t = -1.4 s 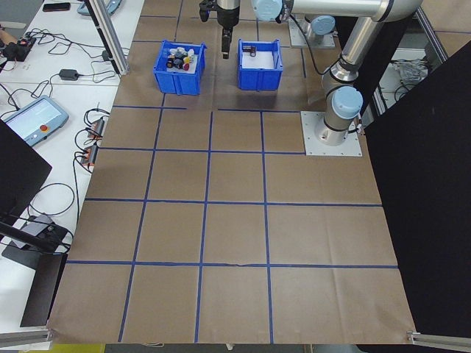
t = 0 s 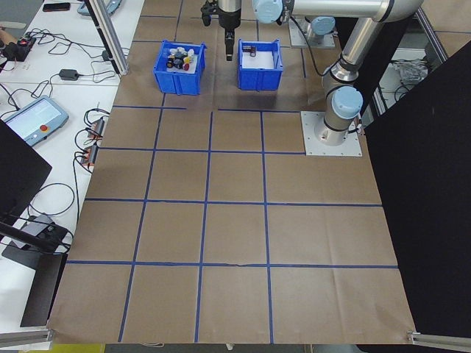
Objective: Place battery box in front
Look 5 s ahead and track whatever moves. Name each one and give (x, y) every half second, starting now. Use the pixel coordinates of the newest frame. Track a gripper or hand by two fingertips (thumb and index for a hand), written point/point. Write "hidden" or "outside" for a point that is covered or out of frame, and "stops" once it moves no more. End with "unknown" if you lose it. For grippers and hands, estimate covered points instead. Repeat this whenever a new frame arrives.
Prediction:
blue bin with colorful buttons: (180, 68) (180, 68) (180, 68) (180, 68) (180, 68) (180, 68) (180, 68) (179, 67) (178, 67) (177, 65) (174, 42)
human hand: (16, 43)/(18, 46) (14, 44)/(14, 47) (11, 45)/(11, 48) (9, 46)/(8, 50) (10, 46)/(9, 50) stops
robot's left gripper: (229, 60)/(229, 46) (247, 63)/(240, 49) (275, 60)/(260, 49) (298, 59)/(280, 55) (300, 57)/(281, 57) (295, 53)/(277, 53) (290, 54)/(272, 54) (284, 56)/(267, 56) (281, 60)/(264, 59) (280, 61)/(267, 61) (274, 62)/(274, 62)
robot's right gripper: outside outside outside (204, 2)/outside (204, 31)/(187, 27) (206, 52)/(188, 48) (212, 63)/(194, 62) (205, 67)/(200, 67) (199, 63)/(199, 63) (195, 55)/(195, 55) (191, 32)/(191, 32)

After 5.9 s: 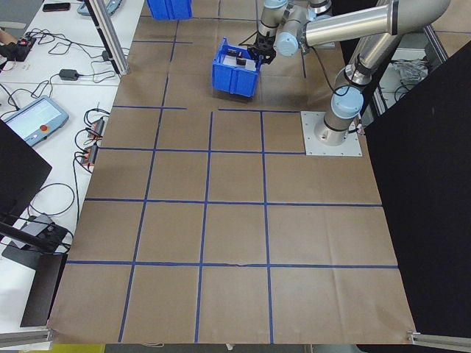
blue bin with colorful buttons: (169, 4) (183, 3) (197, 2) (208, 2) (218, 3) (221, 3) (222, 4) (222, 6) (222, 7) (225, 11) (232, 17)
blue bin with black batteries: (236, 69) (214, 69) (193, 68) (183, 65) (178, 61) (179, 63) (181, 66) stops
human hand: (15, 43)/(16, 46) (15, 43)/(16, 46) (15, 43)/(16, 46) (15, 43)/(16, 46) (15, 43)/(16, 46) (15, 43)/(16, 46) (14, 42)/(16, 45) (10, 36)/(13, 39) (7, 30)/(11, 32) outside outside
robot's left gripper: (258, 66)/(258, 66) (241, 72)/(241, 72) (217, 69)/(217, 69) (200, 61)/(200, 61) (197, 57)/(196, 57) (208, 55)/(190, 54) (210, 53)/(194, 53) (214, 49)/(196, 46) (229, 49)/(212, 43) (245, 62)/(234, 50) (241, 67)/(241, 53)

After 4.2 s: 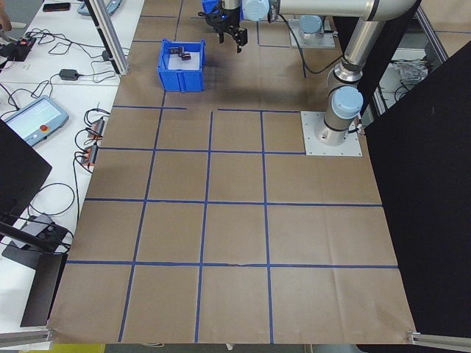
blue bin with colorful buttons: (222, 8) (228, 13) (234, 19) (240, 25) (242, 34) (244, 43) (246, 51) (247, 56) (247, 60) stops
human hand: (5, 28)/(10, 30) outside outside outside outside outside (13, 40)/(16, 42) stops
robot's left gripper: (237, 52)/(220, 43) (244, 66)/(238, 52) (240, 68)/(241, 53) (236, 67)/(238, 52) (234, 66)/(235, 51) (229, 66)/(230, 51) stops
robot's right gripper: outside outside outside (256, 13)/(256, 13) (263, 24)/(263, 24) (264, 35)/(264, 35) (265, 44)/(265, 44) (265, 49)/(265, 49) (274, 50)/(258, 47) (270, 43)/(253, 38) (257, 15)/(241, 6)

